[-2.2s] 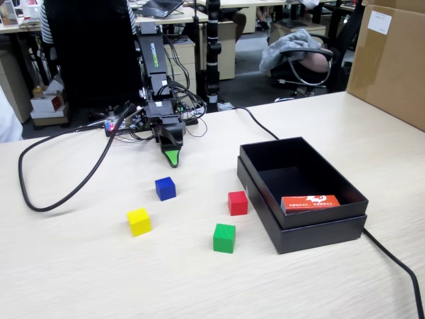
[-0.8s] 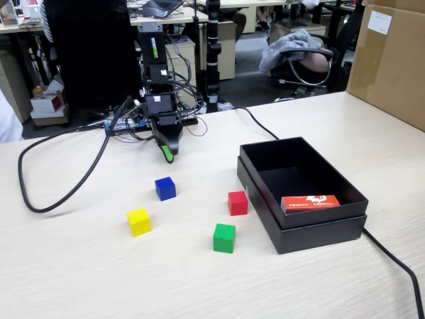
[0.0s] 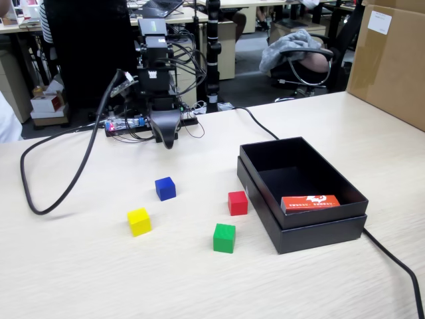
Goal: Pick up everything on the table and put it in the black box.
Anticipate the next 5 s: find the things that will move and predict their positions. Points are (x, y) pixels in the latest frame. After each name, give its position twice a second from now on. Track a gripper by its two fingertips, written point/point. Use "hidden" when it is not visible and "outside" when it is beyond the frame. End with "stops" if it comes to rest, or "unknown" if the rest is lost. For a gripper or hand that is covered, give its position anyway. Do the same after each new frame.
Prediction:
blue cube: (165, 189) (165, 189) (165, 189) (172, 181) (193, 161) (263, 126) (279, 163) (283, 175) stops
black robot gripper: (168, 146)/(169, 148) (164, 166)/(163, 176) (165, 184)/(166, 199) (172, 180)/(175, 194) (191, 162)/(196, 169) (258, 130)/(274, 131) (275, 165)/(290, 169) (272, 155)/(297, 155) (227, 148)/(243, 146) (167, 149)/(166, 144) (157, 153)/(155, 154)

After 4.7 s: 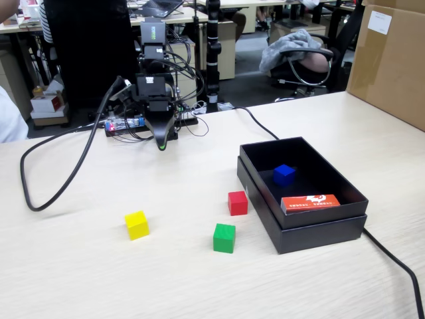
yellow cube: (137, 225) (137, 225) (137, 225) (136, 223) (140, 216) (183, 198) (242, 178) (277, 177) (278, 187) stops
black robot gripper: (162, 151)/(161, 146) (152, 154)/(150, 161) (144, 195)/(143, 211) (140, 213)/(138, 227) (141, 218)/(140, 230) (182, 200)/(187, 210) (238, 180)/(251, 187) (272, 179)/(289, 185) (268, 173)/(292, 176) (216, 140)/(232, 141) (212, 149)/(223, 152)

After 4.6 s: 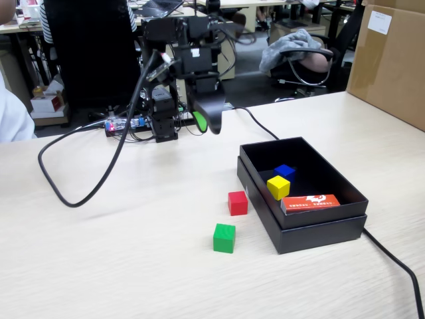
red cube: (238, 203) (238, 203) (238, 203) (238, 203) (236, 201) (250, 175) (275, 134) (270, 167) (269, 172) (268, 178) (268, 179)
black robot gripper: (204, 133)/(216, 134) (213, 153)/(224, 156) (223, 172)/(232, 179) (231, 192)/(243, 206) (234, 200)/(243, 215) (247, 177)/(259, 185) (271, 137)/(289, 138) (267, 169)/(282, 174) (267, 171)/(284, 177) (253, 140)/(273, 136) (213, 138)/(221, 130)

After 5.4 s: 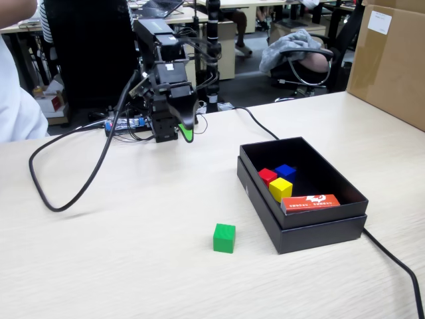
green cube: (224, 238) (224, 238) (224, 238) (224, 238) (229, 230) (253, 188) (277, 147) (282, 147) (281, 157) (280, 165) (280, 165)
black robot gripper: (190, 142)/(189, 130) (195, 143)/(194, 128) (202, 160)/(201, 149) (211, 200)/(211, 203) (223, 225)/(226, 238) (247, 188)/(256, 196) (270, 152)/(287, 155) (253, 145)/(269, 142) (226, 146)/(240, 136) (202, 148)/(212, 133) (190, 158)/(195, 140)

